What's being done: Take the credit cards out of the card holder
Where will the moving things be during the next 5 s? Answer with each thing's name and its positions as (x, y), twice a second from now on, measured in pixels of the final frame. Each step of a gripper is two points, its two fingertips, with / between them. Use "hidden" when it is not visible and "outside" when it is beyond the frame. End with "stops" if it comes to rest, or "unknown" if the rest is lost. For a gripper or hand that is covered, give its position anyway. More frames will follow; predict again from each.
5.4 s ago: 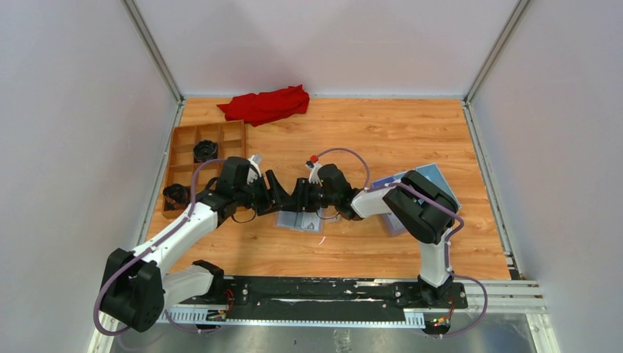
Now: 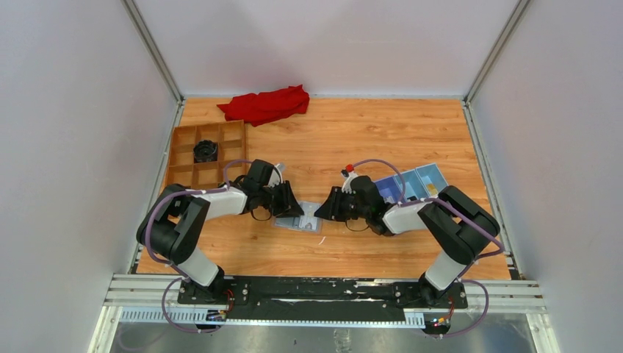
robot's left gripper: (299, 214)/(303, 212) (299, 214)/(303, 212) (300, 214)/(301, 213) (300, 213)/(300, 213) (296, 215)/(296, 215) stops

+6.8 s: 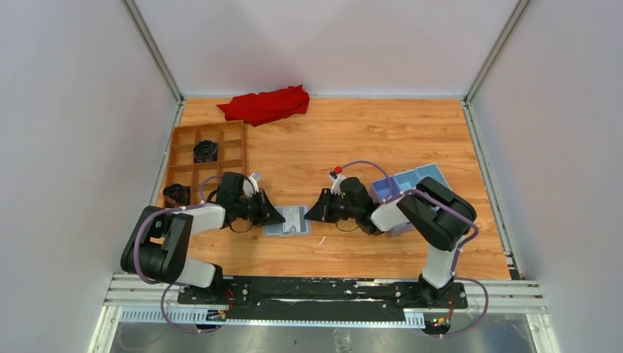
white credit card: (291, 220) (289, 220) (289, 220) (289, 220) (289, 220) (289, 220) (290, 219) (288, 218) (289, 205) (291, 197) (295, 195)
robot's left gripper: (284, 219)/(284, 219) (283, 219)/(283, 219) (283, 218)/(283, 218) (283, 219)/(283, 219) (283, 219)/(283, 219) (283, 219)/(283, 219) (284, 216)/(284, 216) (283, 217)/(283, 217) (283, 199)/(283, 199) stops
robot's right gripper: (305, 216)/(307, 217) (310, 216)/(312, 217) (313, 216)/(315, 216) (310, 215)/(323, 214) (318, 214)/(329, 213) (326, 216)/(326, 216) (331, 213)/(331, 213) (327, 214)/(334, 214) (317, 203)/(328, 202) (297, 203)/(302, 204) (293, 198)/(293, 199)

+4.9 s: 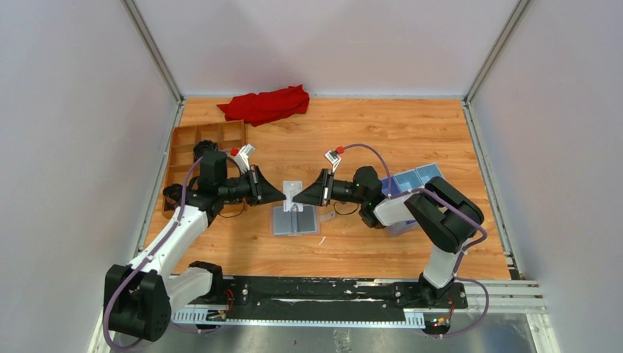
white credit card: (293, 196) (308, 190) (373, 188) (398, 190) (395, 197) (392, 203) (392, 206) hidden hidden hidden hidden
robot's left gripper: (285, 196)/(285, 196) (282, 195)/(287, 192) (280, 196)/(288, 192) (280, 197)/(289, 193) (283, 181)/(292, 179) (284, 184)/(294, 181) (284, 189)/(295, 187) (281, 209)/(293, 206) (280, 218)/(293, 213) (281, 219)/(293, 213) (291, 220)/(301, 215)
robot's right gripper: (293, 199)/(293, 199) (300, 197)/(300, 197) (380, 186)/(380, 186) (399, 197)/(399, 197) (406, 202)/(406, 202) (391, 208)/(391, 208) (393, 200)/(405, 198) (381, 204)/(388, 204) (351, 217)/(356, 215) (345, 212)/(350, 210) (318, 215)/(321, 215)

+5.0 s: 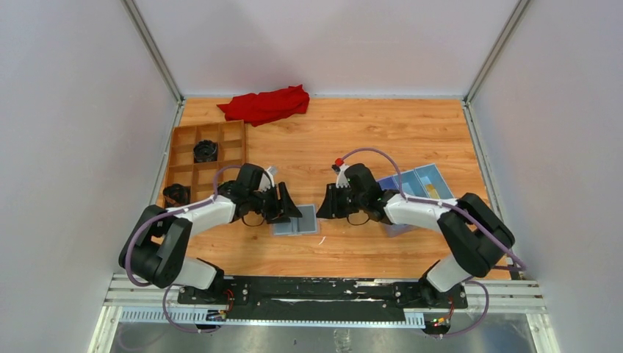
grey folding card holder: (295, 219) (295, 219) (292, 220) (291, 220) (291, 220) (291, 220) (291, 220) (291, 220) (294, 220) (307, 220) (315, 220)
robot's left gripper: (291, 219)/(301, 215) (292, 219)/(302, 214) (292, 219)/(302, 214) (292, 216)/(302, 212) (275, 194)/(287, 190) (268, 201)/(280, 196) (272, 220)/(284, 213) (276, 219)/(287, 213) (275, 218)/(287, 212) (289, 217)/(301, 212) (303, 214)/(315, 209)
robot's right gripper: (317, 215)/(320, 215) (310, 219)/(315, 219) (304, 219)/(309, 219) (297, 217)/(301, 218) (287, 219)/(291, 219) (280, 223)/(285, 222) (302, 217)/(307, 217) (305, 217)/(310, 217) (305, 217)/(310, 217) (305, 217)/(310, 217) (317, 210)/(323, 210)

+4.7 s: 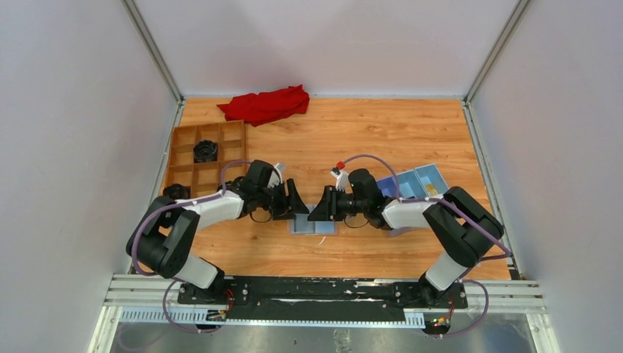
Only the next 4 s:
grey folding card holder: (313, 219) (317, 220) (317, 220) (318, 220) (320, 220) (325, 220) stops
robot's left gripper: (297, 216)/(309, 211) (311, 210)/(323, 206) (311, 207)/(325, 203) (299, 218)/(316, 214) (303, 217)/(319, 214) (314, 214)/(327, 211) (343, 216)/(356, 215) (326, 201)/(338, 198) (314, 215)/(326, 210)
robot's right gripper: (308, 218)/(313, 218) (330, 205)/(337, 204) (339, 216)/(346, 215) (338, 221)/(345, 220) (338, 221)/(345, 220) (337, 220)/(345, 219) (363, 207)/(371, 207) (361, 217)/(367, 217) (331, 215)/(336, 215)

